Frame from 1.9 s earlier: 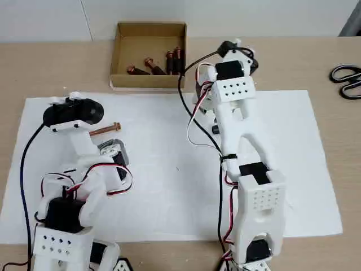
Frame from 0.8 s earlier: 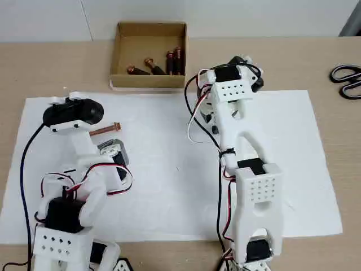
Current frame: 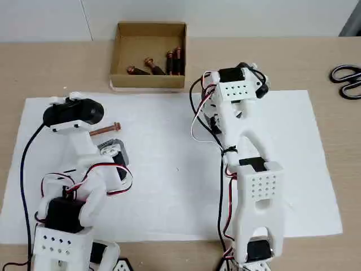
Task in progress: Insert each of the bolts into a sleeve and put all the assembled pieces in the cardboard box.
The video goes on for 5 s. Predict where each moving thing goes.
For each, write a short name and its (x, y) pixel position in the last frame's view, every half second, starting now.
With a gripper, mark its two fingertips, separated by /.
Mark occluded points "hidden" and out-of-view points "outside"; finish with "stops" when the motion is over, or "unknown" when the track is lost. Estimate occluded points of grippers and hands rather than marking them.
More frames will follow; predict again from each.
black sleeve: (222, 129) (225, 129) (228, 130) (228, 129) (228, 128) (230, 122) (239, 126) (251, 138) (252, 143) (250, 157) (253, 157)
left gripper: (113, 139)/(117, 140) (113, 139)/(117, 140) (113, 139)/(117, 140) (113, 139)/(117, 140) (113, 138)/(117, 139) (112, 127)/(117, 127) (107, 113)/(112, 114) (100, 103)/(105, 106) (98, 128)/(102, 133) (87, 123)/(91, 136) (95, 120)/(99, 133)
right gripper: (215, 130)/(227, 117) (220, 134)/(231, 121) (225, 136)/(232, 123) (227, 134)/(232, 123) (228, 133)/(231, 123) (228, 127)/(233, 117) (234, 130)/(240, 120) (244, 142)/(250, 132) (244, 146)/(250, 136) (240, 160)/(248, 151) (243, 159)/(250, 150)

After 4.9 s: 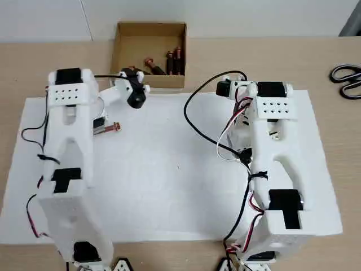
copper bolt: (102, 130) (102, 130) (102, 130) (102, 130) (102, 130) (103, 131) (103, 131) (103, 126) (107, 110) (112, 92) (108, 83)
black sleeve: (250, 156) (262, 159) (262, 164) (262, 164) (262, 164) (262, 164) (262, 164) (259, 163) (253, 159) (246, 154) (234, 152)
left gripper: (93, 121)/(98, 134) (103, 115)/(107, 128) (105, 117)/(109, 130) (104, 118)/(109, 131) (102, 122)/(106, 134) (104, 126)/(107, 135) (108, 127)/(110, 133) (109, 122)/(111, 128) (112, 105)/(115, 110) (116, 84)/(120, 90) (109, 72)/(117, 77)
right gripper: (240, 159)/(248, 150) (252, 160)/(259, 151) (251, 165)/(259, 156) (251, 165)/(259, 156) (251, 165)/(259, 156) (251, 165)/(259, 156) (251, 165)/(259, 156) (249, 165)/(257, 155) (242, 160)/(252, 152) (234, 154)/(247, 148) (223, 150)/(237, 146)

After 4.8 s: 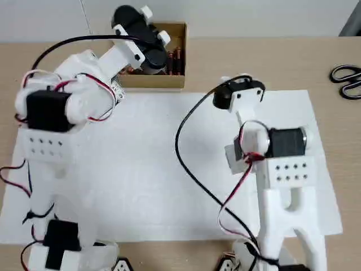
copper bolt: (115, 81) (97, 86) (99, 95) (130, 108) (161, 121) (153, 111) (150, 118) (146, 132) (156, 134) (159, 135) (159, 134)
black sleeve: (241, 151) (224, 153) (206, 156) (188, 160) (170, 165) (176, 159) (180, 161) (176, 163) (171, 166) stops
left gripper: (118, 72)/(124, 78) (96, 72)/(107, 74) (94, 77)/(108, 76) (124, 90)/(138, 90) (153, 104)/(168, 104) (145, 94)/(159, 94) (141, 102)/(155, 101) (135, 119)/(150, 117) (145, 121)/(160, 119) (148, 122)/(163, 120) (149, 121)/(163, 119)
right gripper: (230, 150)/(244, 145) (213, 151)/(227, 146) (195, 154)/(210, 148) (177, 159)/(192, 151) (160, 165)/(173, 154) (166, 159)/(180, 149) (170, 162)/(184, 152) (166, 164)/(181, 154) (161, 166)/(175, 157) stops

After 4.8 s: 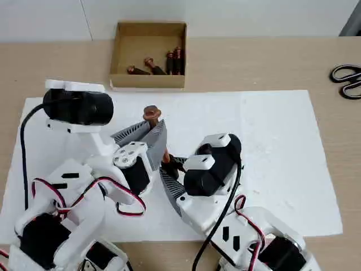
copper bolt: (159, 135) (159, 133) (159, 131) (162, 136) (165, 145) (168, 153) (169, 154) (170, 154) (170, 155) stops
left gripper: (148, 121)/(163, 120) (149, 120)/(164, 118) (150, 118)/(164, 116) (153, 124)/(168, 123) (157, 135)/(172, 135) (161, 144)/(177, 145) (164, 145)/(180, 147) (164, 144)/(186, 148) (164, 140)/(186, 146) (165, 135)/(185, 142) (163, 138)/(185, 145)
right gripper: (160, 168)/(174, 158) (161, 167)/(175, 158) (162, 167)/(176, 158) (162, 166)/(176, 156) (162, 165)/(176, 154) stops

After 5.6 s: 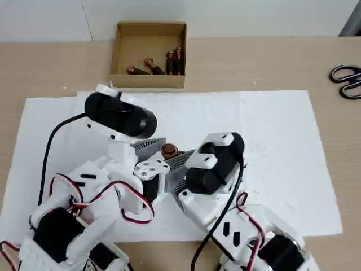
copper bolt: (170, 162) (172, 164) (191, 148) (186, 104) (178, 72) (172, 50) (171, 56) (171, 61) stops
black sleeve: (171, 164) (173, 167) (191, 151) (187, 107) (180, 75) (173, 53) (172, 59) (172, 64) stops
left gripper: (165, 139)/(195, 151) (144, 114)/(172, 120) (87, 89)/(94, 89) (76, 105)/(82, 105) (73, 111)/(78, 111) (76, 117)/(81, 117) (74, 126)/(79, 126) (69, 142)/(75, 142) (69, 142)/(75, 142) (72, 136)/(77, 136) (74, 131)/(79, 131)
right gripper: (161, 162)/(176, 151) (162, 164)/(177, 154) (182, 150)/(195, 142) (177, 106)/(190, 100) (171, 74)/(183, 70) (166, 53)/(177, 49) (166, 59)/(177, 56) (166, 65)/(177, 62) (164, 62)/(182, 57) (168, 55)/(186, 49) (172, 47)/(191, 42)

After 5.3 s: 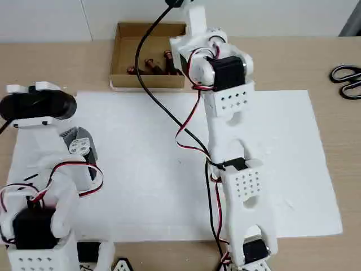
left gripper: (75, 128)/(81, 128) (71, 153)/(76, 153) (68, 161)/(74, 161) (71, 162)/(77, 162) (79, 160)/(84, 160) (86, 159)/(91, 159) (93, 163)/(98, 163) (99, 171)/(104, 171) (100, 173)/(105, 173) stops
right gripper: (174, 43)/(193, 37) (176, 35)/(196, 32) (203, 53)/(222, 52) (226, 84)/(241, 84) (241, 120)/(252, 119) (256, 156)/(263, 155) (258, 176)/(264, 175) (252, 184)/(257, 183) stops

